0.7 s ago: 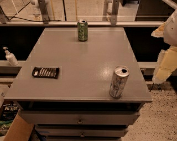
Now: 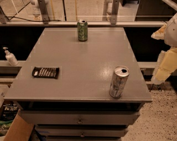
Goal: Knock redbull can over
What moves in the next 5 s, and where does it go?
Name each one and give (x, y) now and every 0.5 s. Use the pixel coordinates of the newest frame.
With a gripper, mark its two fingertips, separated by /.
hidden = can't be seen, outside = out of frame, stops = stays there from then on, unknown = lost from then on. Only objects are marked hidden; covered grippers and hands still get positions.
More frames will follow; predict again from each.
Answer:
silver and blue Red Bull can: (119, 82) (119, 82) (119, 82) (119, 82) (119, 82) (119, 82) (119, 82) (119, 82) (118, 80) (118, 77) (114, 69)
robot gripper: (155, 82)/(152, 36) (155, 88)/(155, 48) (152, 94)/(156, 58) (146, 100)/(152, 67) (136, 101)/(144, 68) (129, 102)/(138, 68) (127, 102)/(137, 68) (120, 101)/(135, 69) (116, 93)/(134, 65) (113, 82)/(133, 59) (113, 72)/(133, 55)

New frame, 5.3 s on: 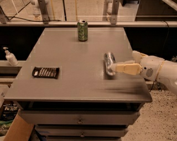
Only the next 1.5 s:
silver and blue Red Bull can: (110, 64) (105, 63) (103, 63) (103, 63)
robot gripper: (112, 67)/(133, 53) (114, 68)/(134, 55) (120, 71)/(138, 55) (125, 73)/(141, 54)

